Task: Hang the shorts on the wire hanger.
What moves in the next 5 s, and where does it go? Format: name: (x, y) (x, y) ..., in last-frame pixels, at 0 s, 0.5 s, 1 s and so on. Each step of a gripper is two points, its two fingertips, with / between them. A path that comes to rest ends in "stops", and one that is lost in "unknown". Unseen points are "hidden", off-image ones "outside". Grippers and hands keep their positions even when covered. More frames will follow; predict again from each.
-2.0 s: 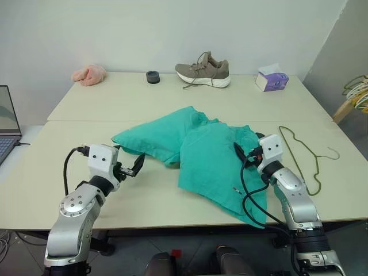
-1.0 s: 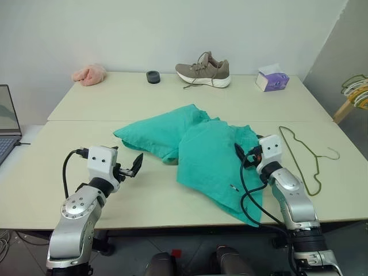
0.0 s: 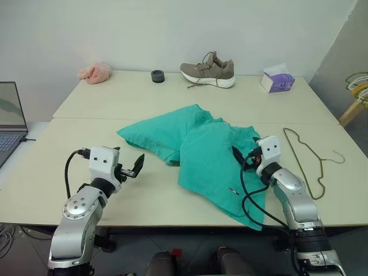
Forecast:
teal shorts: (205, 158) (204, 157) (202, 156) (197, 147) (191, 137) (185, 137) (182, 139) (179, 139) (173, 135) (164, 128) (168, 126)
green wire hanger: (311, 161) (309, 159) (306, 158) (304, 157) (302, 156) (305, 157) (309, 159) (304, 157) (298, 154) stops
left gripper: (120, 147)/(144, 154) (152, 144)/(170, 156) (179, 160)/(193, 181) (168, 155)/(182, 175) (158, 150)/(171, 170) (159, 155)/(172, 177) (166, 170)/(178, 193) (165, 173)/(174, 189) (154, 172)/(156, 173) (142, 161)/(144, 162) (154, 162)/(155, 163)
right gripper: (252, 137)/(232, 146) (261, 149)/(244, 163) (275, 178)/(265, 199) (246, 176)/(242, 189) (216, 174)/(219, 179) (202, 173)/(203, 187) (201, 175)/(202, 200) (221, 164)/(220, 189) (231, 141)/(230, 160) (213, 138)/(213, 142) (222, 126)/(223, 128)

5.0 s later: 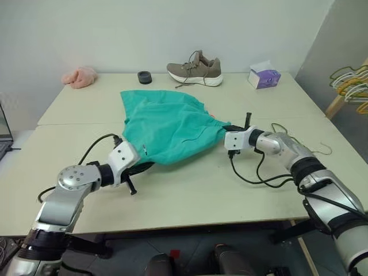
teal shorts: (168, 126) (183, 158) (183, 182) (183, 184) (181, 190) (181, 191) (181, 191) (174, 194) stops
green wire hanger: (298, 154) (296, 152) (299, 154) (301, 155) (301, 155) (300, 155) (301, 155) (291, 151) (289, 156) (249, 133) (213, 125)
left gripper: (154, 162)/(155, 163) (145, 214)/(147, 216) (133, 247)/(135, 249) (136, 224)/(141, 255) (144, 241)/(138, 243) (156, 171)/(164, 200) (183, 145)/(193, 170) (194, 135)/(201, 163) (187, 126)/(196, 152) (169, 119)/(181, 137) (161, 121)/(174, 135)
right gripper: (222, 126)/(223, 128) (243, 177)/(244, 179) (247, 209)/(248, 211) (236, 209)/(244, 231) (234, 181)/(237, 215) (232, 169)/(231, 200) (308, 141)/(290, 147) (299, 152)/(292, 155) (292, 158)/(290, 160) (258, 127)/(257, 129) (226, 112)/(226, 114)

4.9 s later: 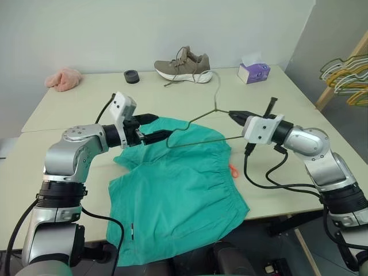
green wire hanger: (216, 124) (202, 127) (195, 128) (192, 126) (199, 137) (204, 145) (205, 148) (231, 156) (269, 174) (268, 173) (256, 171)
left gripper: (159, 117)/(173, 131) (169, 137)/(176, 148) (173, 151)/(176, 156) (171, 153)/(173, 156) (170, 156)/(171, 159) (170, 159)/(171, 162) (171, 155)/(173, 163) (156, 143)/(162, 152) (157, 154)/(163, 164) (163, 155)/(169, 167) (162, 152)/(168, 164)
right gripper: (228, 112)/(229, 114) (215, 113)/(215, 116) (212, 110)/(209, 120) (219, 102)/(210, 130) (229, 124)/(222, 152) (224, 147)/(222, 156) (221, 156)/(221, 159) (247, 172)/(247, 174) (281, 202)/(281, 204) (276, 205)/(276, 207) (264, 203)/(263, 204)

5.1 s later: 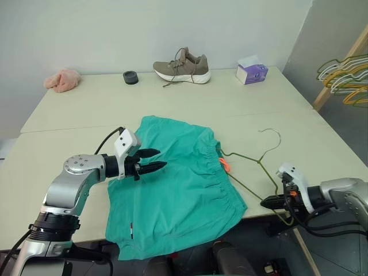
teal shorts: (171, 190) (171, 190) (167, 188) (163, 186) (162, 187) (161, 188) (160, 189) (162, 189) (160, 188) (168, 186) (179, 184)
green wire hanger: (252, 170) (236, 160) (221, 149) (206, 141) (197, 147) (187, 152) (187, 151) (190, 150) (190, 148) (190, 145) (190, 141)
left gripper: (161, 151)/(167, 163) (159, 150)/(166, 162) (144, 119)/(157, 136) (133, 100)/(148, 124) (144, 126)/(153, 140) (155, 153)/(158, 157) (158, 156)/(159, 158) (159, 162)/(160, 163) stops
right gripper: (261, 202)/(260, 204) (239, 189)/(237, 190) (227, 173)/(226, 175) (217, 159)/(216, 161) (214, 158)/(213, 160) (210, 157)/(210, 159) (210, 156)/(210, 159) (244, 155)/(246, 183) (228, 178)/(216, 198) (228, 173)/(219, 187) (235, 163)/(230, 170)

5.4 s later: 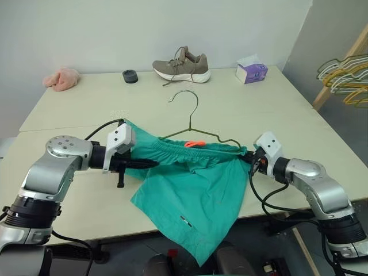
teal shorts: (187, 183) (187, 185) (192, 183) (193, 185) (192, 186) (194, 185) (200, 184) (228, 178) (271, 174) (319, 162) (358, 155)
green wire hanger: (189, 139) (186, 151) (193, 152) (198, 154) (200, 157) (203, 157) (217, 158) (260, 154) (295, 156) hidden hidden
left gripper: (158, 162)/(159, 164) (149, 167)/(151, 168) (158, 168)/(159, 169) (163, 169)/(164, 171) (165, 171)/(166, 172) (159, 152)/(164, 161) (144, 128)/(158, 148) (181, 138)/(190, 161) (227, 134)/(234, 160) (263, 117)/(273, 148) (294, 100)/(305, 136)
right gripper: (240, 154)/(239, 156) (237, 156)/(236, 159) (237, 150)/(233, 166) (231, 159)/(227, 169) (224, 167)/(223, 170) (227, 168)/(226, 171) (239, 174)/(238, 176) (270, 181)/(270, 182) (297, 191)/(296, 193) outside outside

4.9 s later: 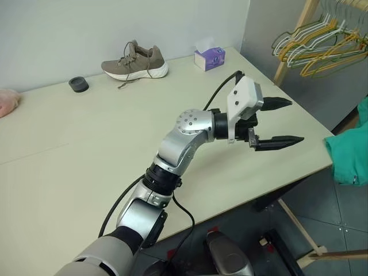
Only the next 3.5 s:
teal shorts: (358, 152) (361, 161) (361, 168) (362, 168) (364, 182) (361, 194) (355, 185) (361, 231)
left gripper: (293, 103)/(305, 139) (301, 85)/(314, 123) (309, 81)/(321, 117) (312, 83)/(323, 120) (313, 85)/(322, 122) (309, 87)/(318, 123) (268, 91)/(279, 121) (149, 122)/(173, 129)
right gripper: outside outside outside outside outside outside (367, 70)/(338, 66) (267, 109)/(245, 118)

